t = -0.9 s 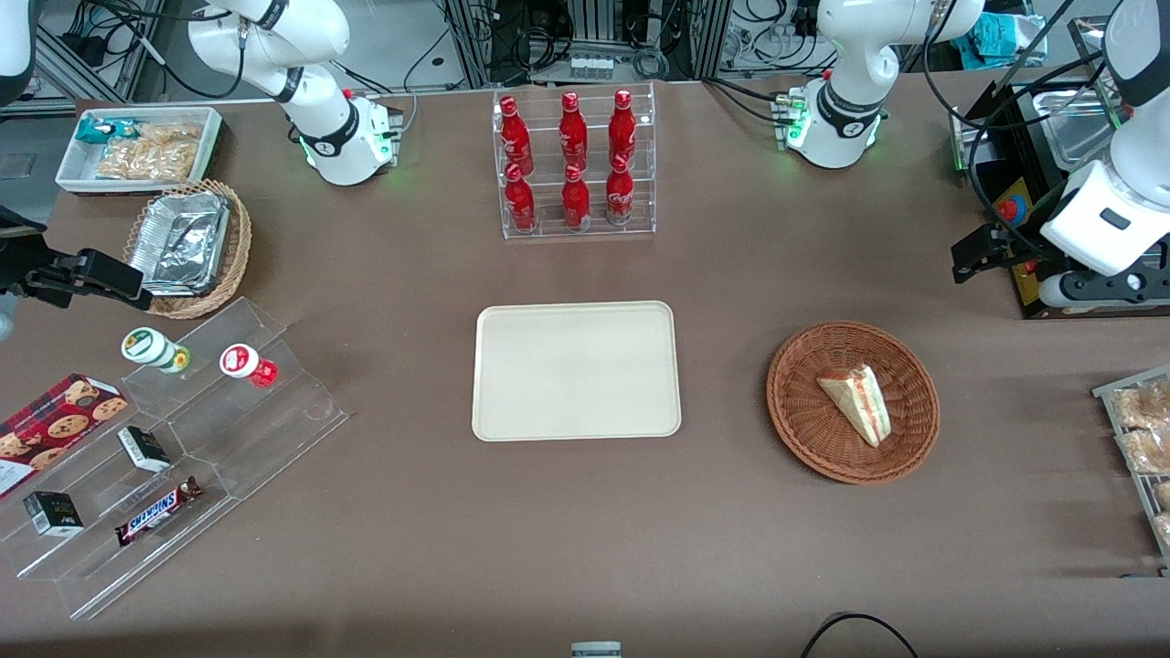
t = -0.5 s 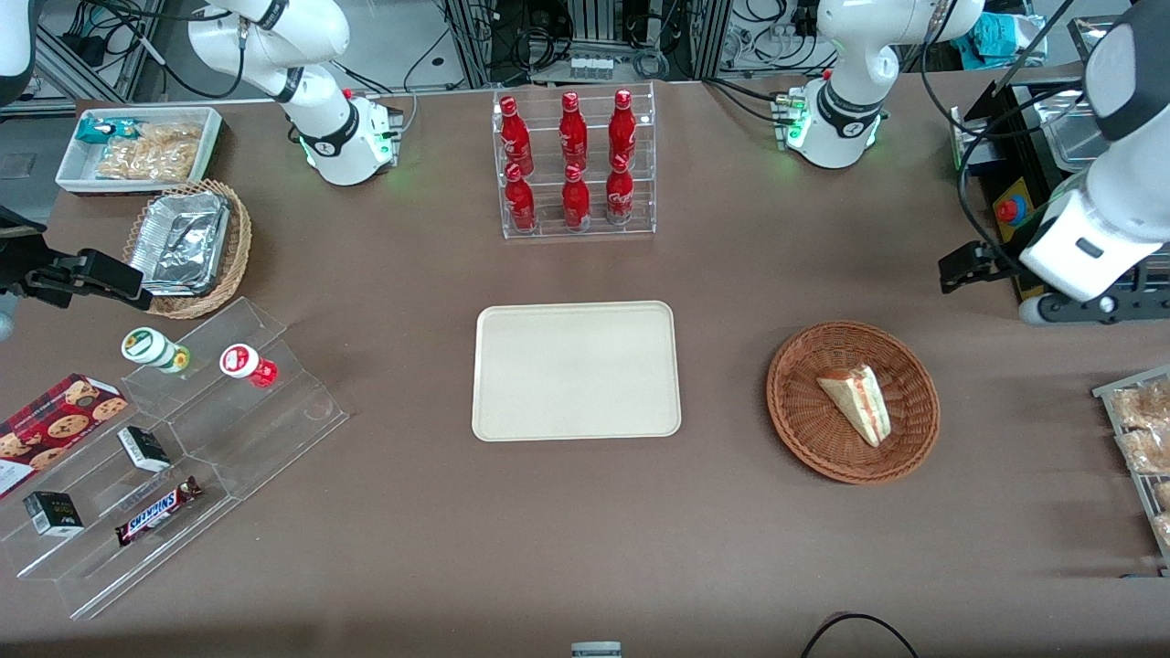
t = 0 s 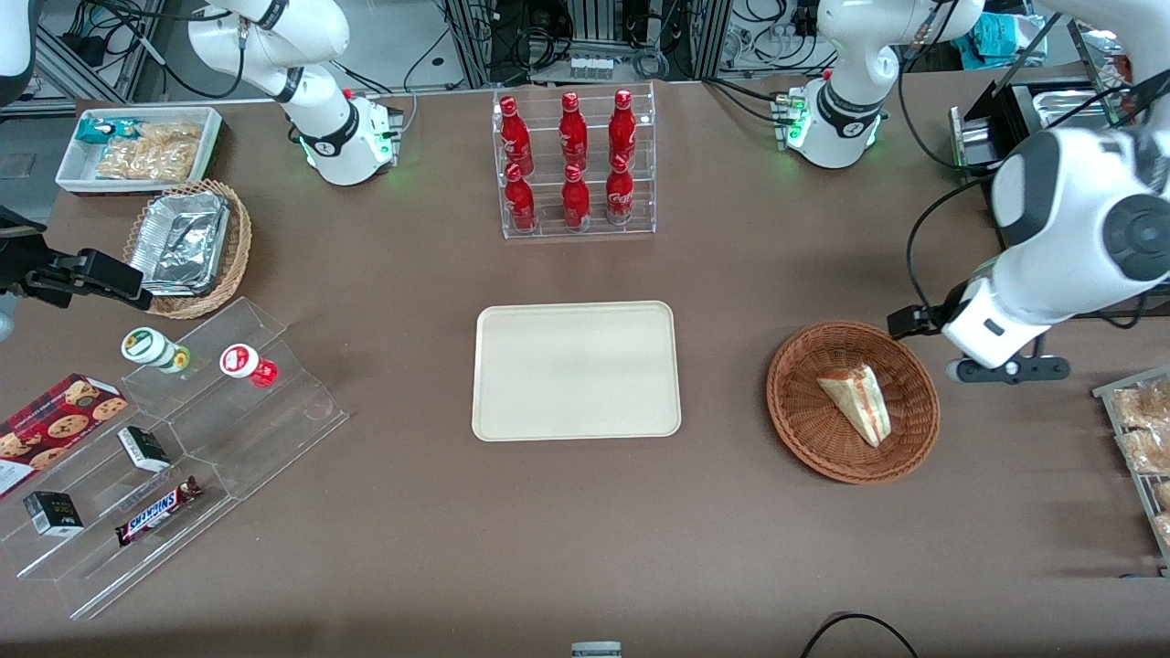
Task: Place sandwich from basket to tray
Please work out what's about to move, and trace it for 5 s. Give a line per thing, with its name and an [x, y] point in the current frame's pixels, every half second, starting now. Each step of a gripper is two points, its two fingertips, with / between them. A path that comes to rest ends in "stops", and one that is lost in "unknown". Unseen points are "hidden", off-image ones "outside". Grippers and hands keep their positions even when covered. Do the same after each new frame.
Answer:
triangular sandwich: [857, 402] [857, 402] [857, 402] [857, 402] [852, 405] [816, 403] [722, 397] [623, 385] [582, 378] stops
gripper: [895, 335]/[956, 332] [865, 367]/[912, 347] [846, 385]/[882, 355] [840, 395]/[870, 371] [851, 391]/[858, 386] [827, 376]/[834, 373] [718, 378]/[725, 377] [610, 357]/[617, 356] [576, 354]/[583, 353] [570, 352]/[580, 351] [552, 361]/[591, 355]

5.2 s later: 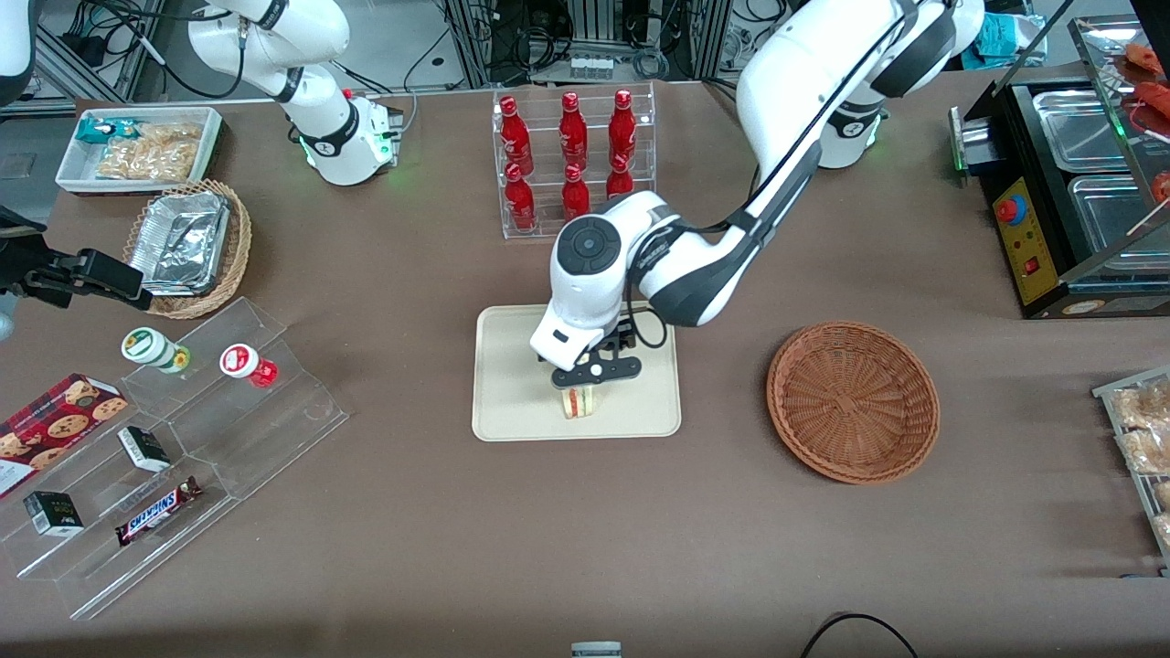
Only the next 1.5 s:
gripper: [559, 363]/[611, 354] [642, 367]/[697, 348] [772, 344]/[834, 330] [866, 280]/[935, 273]

